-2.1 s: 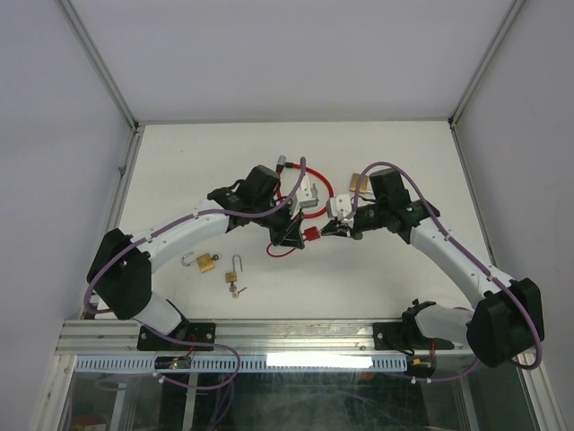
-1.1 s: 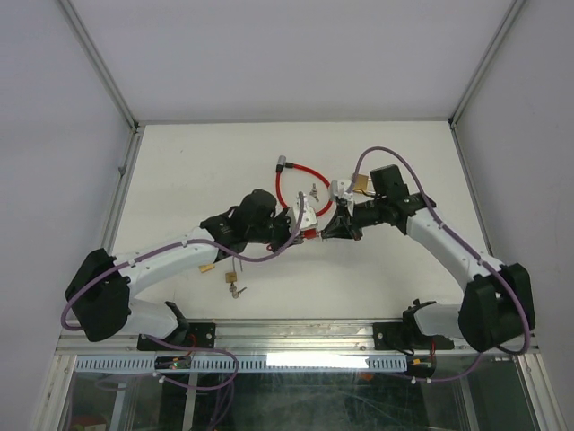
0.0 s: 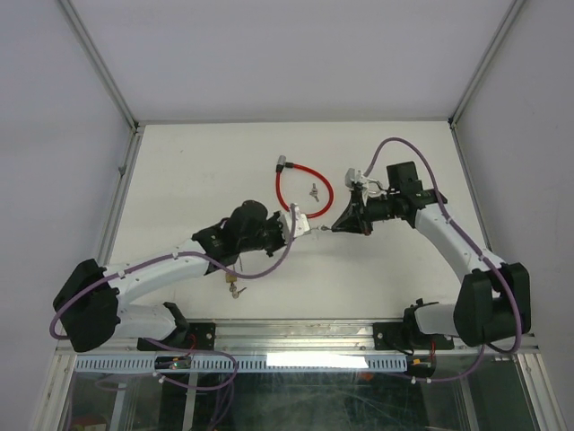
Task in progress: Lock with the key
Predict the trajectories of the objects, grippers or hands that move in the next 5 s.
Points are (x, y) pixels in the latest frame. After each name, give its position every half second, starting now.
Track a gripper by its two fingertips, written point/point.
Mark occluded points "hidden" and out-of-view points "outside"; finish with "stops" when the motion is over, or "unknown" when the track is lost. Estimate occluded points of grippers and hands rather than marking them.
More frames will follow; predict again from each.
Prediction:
silver keys of red padlock: (326, 229) (318, 236) (325, 237) (323, 239) (323, 241) (323, 236) (326, 237) (328, 240) (325, 243) (330, 238) (339, 235)
robot's left gripper: (294, 234)/(294, 236) (299, 249)/(299, 250) (305, 248)/(305, 249) (304, 250)/(304, 251) (303, 252)/(304, 253) (303, 246)/(304, 247) (304, 244)/(304, 245) (306, 245)/(306, 247) (303, 249)/(303, 250) (302, 241)/(302, 243) (305, 254)/(305, 255)
robot's right gripper: (333, 228)/(333, 228) (340, 242)/(340, 213) (325, 247)/(321, 227) (321, 240)/(321, 236) (320, 240)/(320, 240) (322, 234)/(322, 233) (325, 237)/(325, 236) (329, 239)/(329, 239) (324, 241)/(324, 241) (327, 239)/(327, 239) (337, 236)/(337, 236)

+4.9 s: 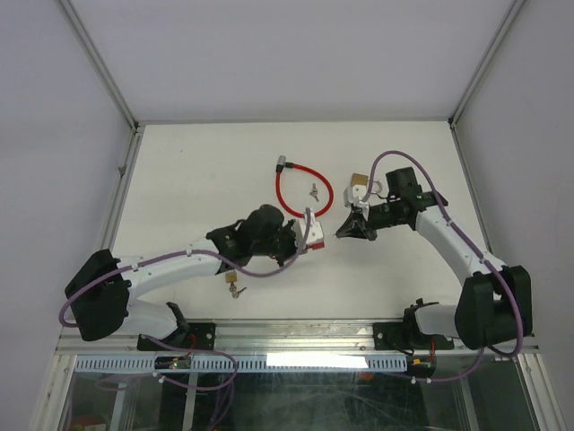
small red cable padlock: (300, 246) (281, 233) (275, 224) (245, 211) (237, 204) (235, 202) (227, 207) stops
silver keys of red padlock: (337, 235) (345, 233) (345, 230) (315, 229) (272, 218) (242, 211) stops
robot's left gripper: (306, 249)/(307, 250) (286, 230)/(287, 231) (284, 223)/(285, 223) (251, 205)/(252, 205) (237, 194)/(237, 193) (222, 194)/(230, 188) (195, 187)/(216, 177) (217, 194)/(236, 187) (239, 209)/(261, 205) (242, 223)/(267, 220) (238, 229)/(265, 226)
robot's right gripper: (336, 234)/(336, 234) (343, 231)/(343, 231) (347, 227)/(347, 227) (318, 230)/(318, 230) (262, 209)/(262, 208) (240, 203)/(246, 198) (274, 205)/(277, 195) (326, 223)/(335, 198) (338, 219)/(343, 196) stops

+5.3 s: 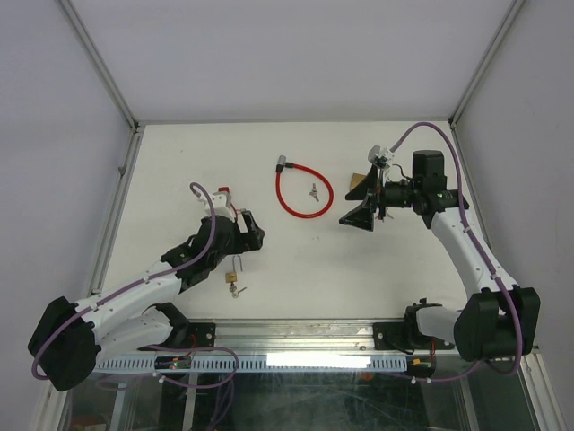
long-shackle brass padlock: (233, 270) (233, 270) (233, 270) (233, 270) (233, 270) (233, 270) (234, 270) (235, 270) (258, 259) (283, 255) (292, 256)
silver keys of brass padlock: (237, 291) (237, 291) (237, 291) (237, 291) (237, 291) (237, 291) (238, 291) (238, 290) (251, 282) (269, 279) (275, 277)
robot's left gripper: (236, 235)/(263, 232) (234, 238)/(260, 234) (230, 244)/(257, 238) (229, 249)/(246, 245) (224, 269)/(241, 265) (225, 275)/(239, 273) (225, 279)/(238, 277) (230, 277)/(238, 275) (250, 265)/(258, 265) (276, 260)/(283, 262) (288, 257)/(294, 260)
robot's right gripper: (340, 219)/(345, 197) (340, 219)/(346, 197) (340, 218)/(346, 197) (340, 218)/(347, 197) (339, 219)/(346, 198) (339, 219)/(346, 198) (339, 219)/(345, 198) (339, 219)/(345, 198) (338, 220)/(344, 199) (336, 239)/(338, 212) (333, 244)/(330, 214)

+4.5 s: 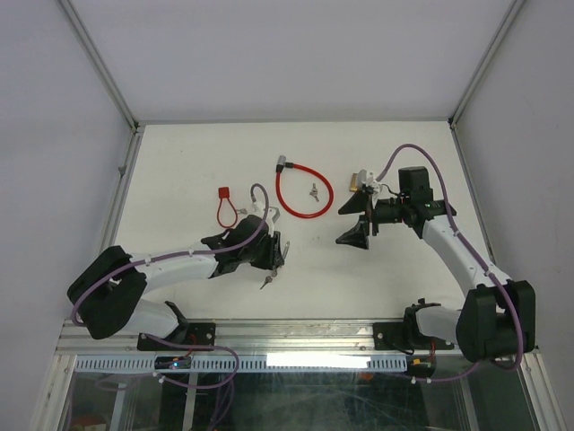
long-shackle brass padlock: (283, 255) (292, 256) (301, 256) (305, 254) (307, 256) (308, 256) (309, 252) (310, 247) (314, 242) stops
silver keys of brass padlock: (269, 279) (275, 277) (281, 275) (286, 274) (288, 274) (288, 274) hidden hidden hidden (299, 244) (298, 247)
robot's left gripper: (276, 260)/(283, 262) (288, 257)/(294, 260) (294, 258)/(299, 262) (298, 256)/(304, 261) (299, 258)/(304, 262) (299, 258)/(304, 263) (299, 259)/(304, 264) (294, 244)/(309, 259) (282, 234)/(297, 258) (288, 236)/(301, 265) (285, 238)/(301, 270)
robot's right gripper: (336, 239)/(338, 212) (333, 244)/(330, 214) (332, 251)/(325, 220) (330, 253)/(322, 224) (319, 251)/(312, 231) (316, 254)/(311, 245) (313, 252)/(313, 251) (315, 242)/(315, 242) (321, 240)/(321, 240) (329, 237)/(329, 236) (327, 236)/(327, 235)

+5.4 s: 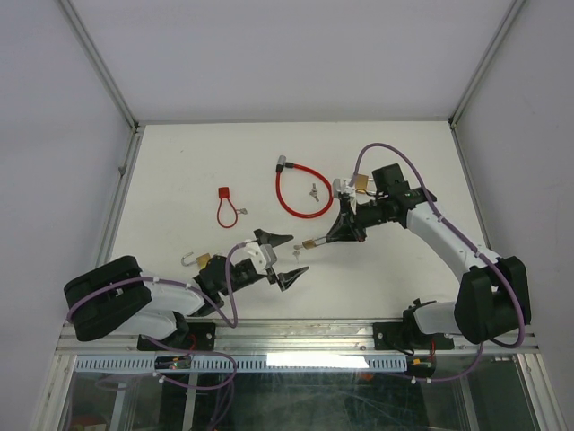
long-shackle brass padlock: (316, 242) (316, 244) (316, 246) (316, 246) (315, 250) (308, 256) (304, 260) (309, 259) (315, 261) (317, 264) (317, 265)
silver keys of brass padlock: (297, 251) (297, 252) (298, 254) (297, 254) hidden hidden (288, 271) (292, 269) (298, 272) (300, 276) (301, 276)
robot's left gripper: (293, 237)/(308, 266) (304, 237)/(310, 256) (314, 247)/(316, 256) (313, 249)/(314, 254) (313, 253)/(313, 257) (305, 258)/(306, 262) (299, 264)/(300, 268) (293, 234)/(302, 258) (284, 232)/(295, 256) (288, 228)/(301, 252) (295, 228)/(308, 250)
robot's right gripper: (326, 239)/(326, 238) (327, 241)/(327, 241) (327, 242)/(327, 242) (326, 243)/(326, 243) (322, 247)/(322, 247) (312, 254)/(312, 253) (306, 258)/(306, 258) (317, 255)/(317, 255) (322, 257)/(322, 256) stops

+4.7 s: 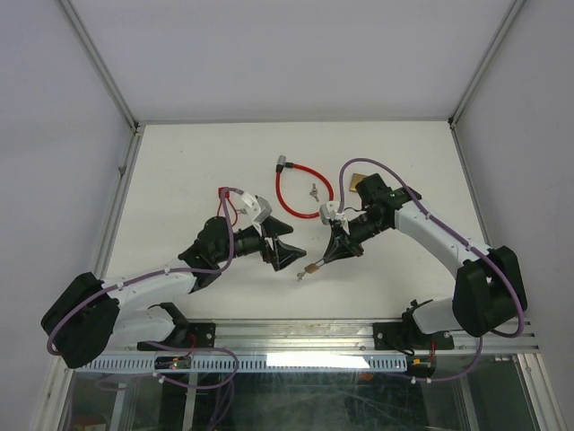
long-shackle brass padlock: (317, 265) (318, 266) (319, 267) (321, 267) (322, 263) (323, 262) (322, 263) (321, 263) (320, 263) (319, 260) (309, 239)
silver keys of brass padlock: (300, 276) (302, 277) (303, 279) (307, 281) (308, 278) (307, 277) (305, 280) (303, 278) (304, 280) (304, 277) (300, 260)
robot's left gripper: (293, 229)/(306, 251) (300, 227)/(312, 249) (304, 231)/(314, 253) (302, 228)/(312, 250) (309, 232)/(315, 250) (314, 251)/(316, 272) (318, 257)/(318, 274) (322, 263)/(320, 276) (322, 267)/(321, 273) (321, 265)/(321, 270) (310, 237)/(313, 240)
robot's right gripper: (324, 260)/(324, 260) (325, 261)/(325, 261) (326, 263)/(326, 263) (330, 264)/(330, 264) (329, 256)/(328, 256) (329, 257)/(328, 257) (328, 257)/(327, 257) (325, 259)/(325, 258) (325, 259)/(324, 259) (328, 259)/(314, 241) (329, 254)/(321, 228)

